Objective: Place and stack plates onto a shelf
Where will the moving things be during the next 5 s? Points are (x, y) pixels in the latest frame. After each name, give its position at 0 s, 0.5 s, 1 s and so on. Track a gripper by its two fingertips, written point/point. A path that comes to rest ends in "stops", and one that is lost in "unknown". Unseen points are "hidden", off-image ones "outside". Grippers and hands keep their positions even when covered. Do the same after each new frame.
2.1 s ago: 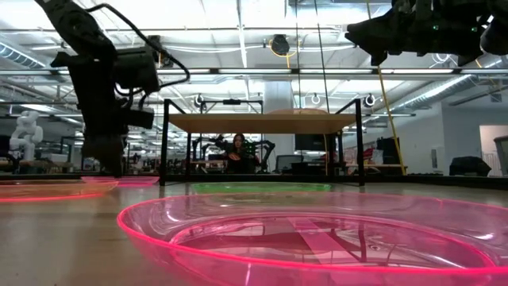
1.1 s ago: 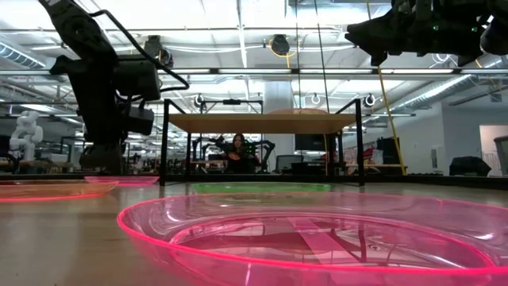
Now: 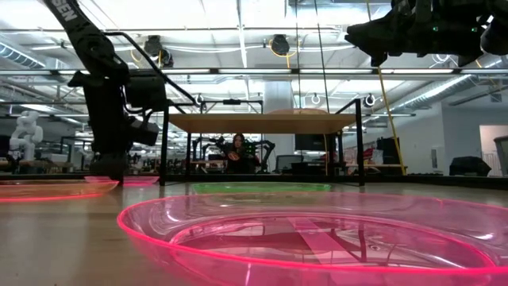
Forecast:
pink translucent plate: (121, 181) (119, 180) (115, 176) (135, 124) (173, 68) (245, 44) (278, 67) (293, 93) (294, 105) (294, 109) (294, 114)
robot's left gripper: (122, 179)/(121, 184) (120, 179)/(119, 183) (115, 175)/(115, 175) (120, 121)/(120, 121) (180, 53)/(180, 53) (240, 51)/(240, 51) (275, 75)/(275, 75) (287, 91)/(288, 93) (281, 100)/(281, 102) (275, 84)/(276, 89) (250, 48)/(251, 50)
robot's right gripper: (348, 30)/(344, 36) (348, 30)/(344, 36) (348, 30)/(344, 36) (348, 28)/(344, 35) (348, 24)/(345, 31) (353, 8)/(349, 15) (354, 6)/(350, 13) (354, 8)/(350, 16) (354, 9)/(350, 16) (353, 10)/(349, 18) (348, 36)/(346, 43)

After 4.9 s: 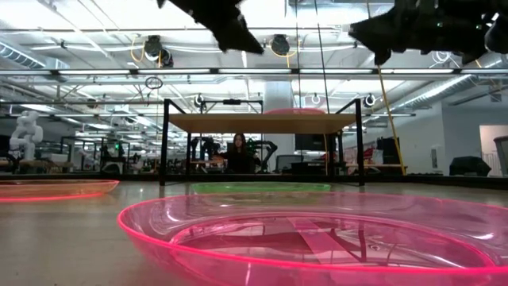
green translucent plate: (261, 188) (261, 188) (261, 188) (261, 188) (261, 188) (268, 188) (293, 187) (282, 189) stops
robot's left gripper: (260, 49)/(261, 52) (236, 34)/(238, 35) (218, 15)/(220, 13) (216, 12)/(219, 11) (216, 16)/(219, 15) stops
robot's right gripper: (350, 25)/(347, 33) (339, 44)/(336, 50) (310, 72)/(307, 77) (309, 149)/(308, 155) (294, 168)/(295, 176) (295, 183)/(296, 190) (287, 176)/(287, 176) (282, 117)/(282, 117) (323, 156)/(321, 167) (323, 159)/(323, 171) (317, 184)/(318, 198)

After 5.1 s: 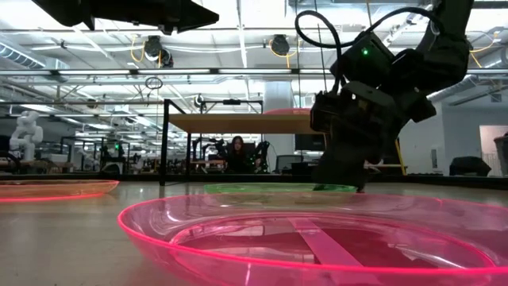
green translucent plate: (280, 189) (282, 188) (295, 163) (240, 80) (229, 94) (223, 106) (229, 112) stops
pink translucent plate: (330, 241) (328, 243) (319, 253) stops
robot's left gripper: (217, 20)/(219, 18) (217, 20)/(219, 19) (217, 20)/(219, 18) (214, 11)/(217, 10) (213, 11)/(217, 10) (214, 13)/(217, 12) (214, 14)/(217, 13) (214, 19)/(217, 18) (208, 58)/(209, 59) (164, 103)/(160, 102) (59, 178)/(41, 178)
robot's right gripper: (318, 190)/(318, 204) (325, 211)/(325, 212) (297, 154)/(297, 154) (259, 77)/(259, 77) (249, 89)/(249, 89) (241, 107)/(241, 107) (244, 101)/(246, 103) (248, 79)/(251, 81) (296, 23)/(298, 26) outside/(348, 4) (350, 1)/(349, 7)

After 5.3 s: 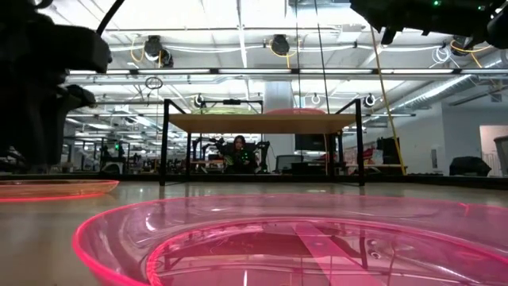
orange translucent plate: (46, 190) (55, 186) (64, 183) (73, 180) (128, 148) (183, 117) (227, 97) (225, 107) (227, 110) (224, 111) (221, 110)
robot's left gripper: (57, 164)/(43, 164) (38, 190)/(21, 194) (41, 198)/(31, 201) (57, 175)/(57, 176) (152, 77)/(152, 77) (205, 73)/(205, 73) (225, 92)/(225, 92) (221, 105)/(221, 105) (222, 106)/(221, 107) (217, 109)/(216, 111) (218, 107)/(216, 111)
robot's right gripper: outside/(350, 5) (349, 4)/(348, 9) (348, 5)/(347, 11) (348, 7)/(347, 13) (347, 10)/(346, 17) (346, 13)/(346, 19) stops

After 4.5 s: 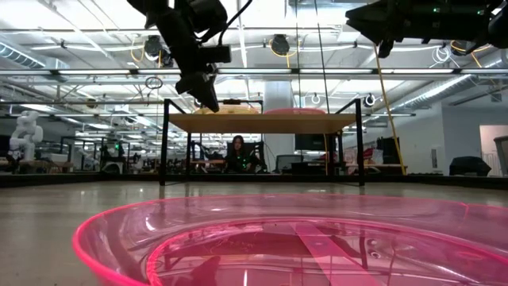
robot's left gripper: (217, 109)/(216, 111) (218, 107)/(216, 111) (226, 94)/(225, 97) (241, 58)/(241, 60) (245, 41)/(245, 42) (220, 32)/(221, 32) (191, 19)/(193, 14) (191, 17)/(193, 12) (195, 26)/(196, 20) (198, 33)/(200, 27) (196, 27)/(198, 20)
robot's right gripper: (346, 15)/(345, 21) (346, 16)/(345, 22) (346, 16)/(345, 22) (342, 41)/(341, 47) (341, 47)/(338, 53) (330, 62)/(326, 67) (308, 54)/(303, 60) (403, 107)/(395, 115) outside outside outside

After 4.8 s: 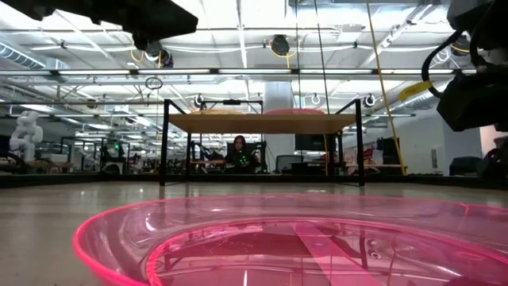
green translucent plate: hidden hidden hidden (433, 159) (368, 120) (303, 80) (282, 58) (257, 63) (232, 84) (226, 99) (227, 106)
robot's left gripper: (197, 28)/(198, 21) (196, 28)/(197, 21) (201, 39)/(202, 32) (201, 43)/(202, 36) (199, 38)/(198, 30) (198, 37)/(198, 30) (197, 10)/(199, 5) (188, 4)/(191, 1) (183, 10)/(188, 10) (184, 7)/(190, 7) (185, 7)/(190, 6)
robot's right gripper: outside outside (499, 193)/(499, 193) (398, 118)/(398, 118) (342, 88)/(342, 88) (318, 74)/(318, 74) (311, 65)/(311, 65) (265, 69)/(265, 69) (249, 88)/(249, 88) (250, 94)/(250, 94) (249, 95)/(252, 97)

